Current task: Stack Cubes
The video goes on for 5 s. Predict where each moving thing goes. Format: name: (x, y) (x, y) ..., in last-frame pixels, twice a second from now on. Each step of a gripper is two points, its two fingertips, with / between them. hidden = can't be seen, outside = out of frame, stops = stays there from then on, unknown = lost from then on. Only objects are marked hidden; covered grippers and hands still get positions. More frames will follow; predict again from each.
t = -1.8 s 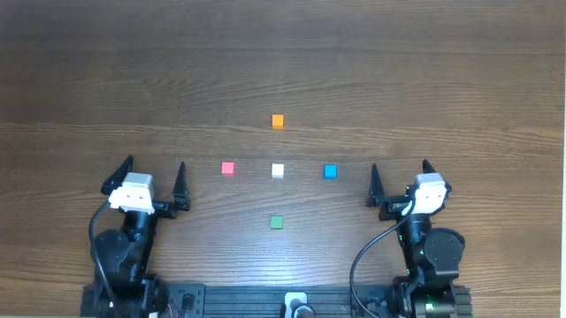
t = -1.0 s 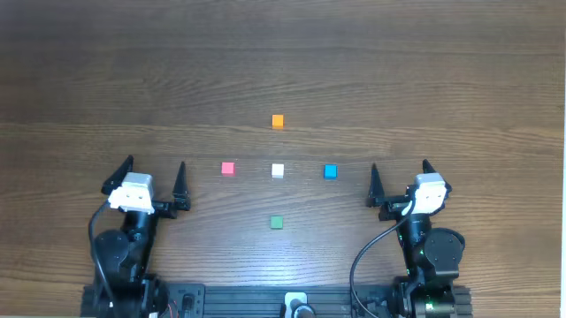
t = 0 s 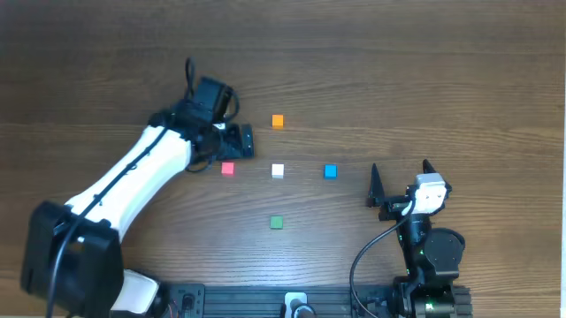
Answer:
robot's left gripper: (212, 149)/(251, 144) (213, 164)/(253, 161) (214, 165)/(250, 164) (220, 164)/(243, 164) (226, 164)/(237, 164) (231, 162)/(239, 161) (269, 147)/(278, 146) (282, 156)/(290, 155) (277, 159)/(285, 158) stops

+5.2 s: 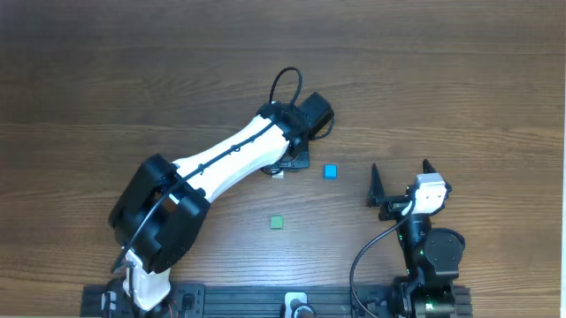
robot's left gripper: (281, 159)/(289, 159) (280, 159)/(288, 158) (277, 161)/(285, 161) (273, 162)/(288, 161) (261, 136)/(295, 129) (265, 114)/(296, 109) (273, 117)/(289, 115) (278, 117)/(285, 116) (282, 114)/(290, 113) (281, 157)/(289, 156) (277, 156)/(286, 155)

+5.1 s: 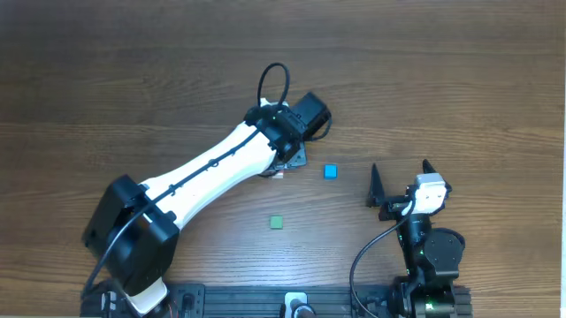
robot's left gripper: (277, 155)/(285, 154) (277, 155)/(285, 153) (278, 154)/(286, 153) (276, 157)/(285, 156) (276, 157)/(285, 156) (268, 158)/(294, 155) (262, 131)/(303, 123) (163, 35)/(214, 18) (84, 118)/(135, 107) (119, 155)/(165, 152) (124, 162)/(168, 157)

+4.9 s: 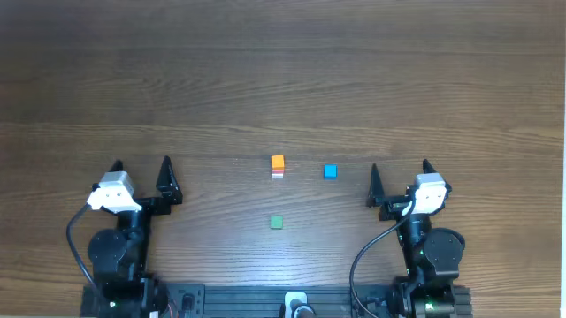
robot's right gripper: (378, 165)/(425, 160) (378, 165)/(425, 160) (375, 164)/(421, 158) (342, 157)/(378, 145) (263, 198)/(302, 186) (262, 215)/(305, 213) (256, 218)/(298, 220) (264, 219)/(304, 221) (263, 220)/(300, 219) (266, 222)/(295, 220) (270, 223)/(289, 222)

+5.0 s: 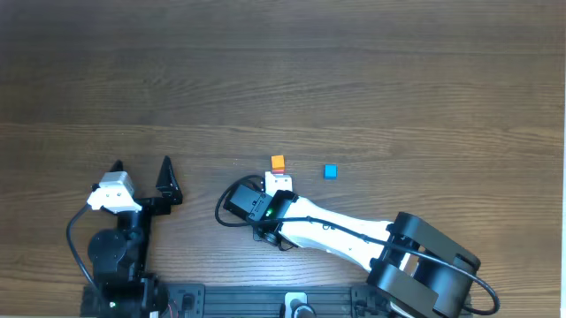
robot's right gripper: (270, 223)/(290, 222) (274, 223)/(285, 222) (284, 223)/(290, 222) (284, 164)/(292, 164) (276, 161)/(283, 161) (278, 157)/(285, 157) (278, 160)/(284, 159) (276, 159)/(282, 158) (276, 159)/(282, 158) (273, 160)/(285, 158) (259, 162)/(299, 156)

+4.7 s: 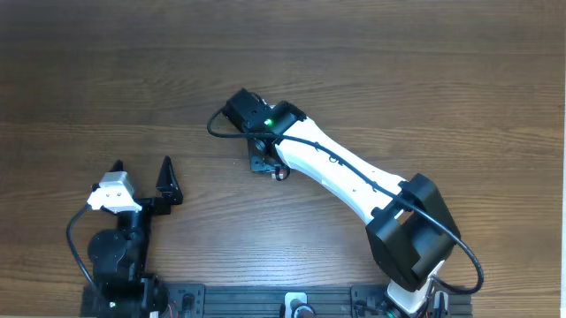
robot's right gripper: (272, 160)/(285, 158) (259, 163)/(301, 157) (302, 141)/(351, 141) (315, 166)/(356, 167) (316, 173)/(351, 173) (321, 171)/(345, 171) (327, 171)/(337, 171) (329, 173)/(334, 173) (303, 153)/(309, 152) (282, 157)/(288, 156) (277, 156)/(284, 155)

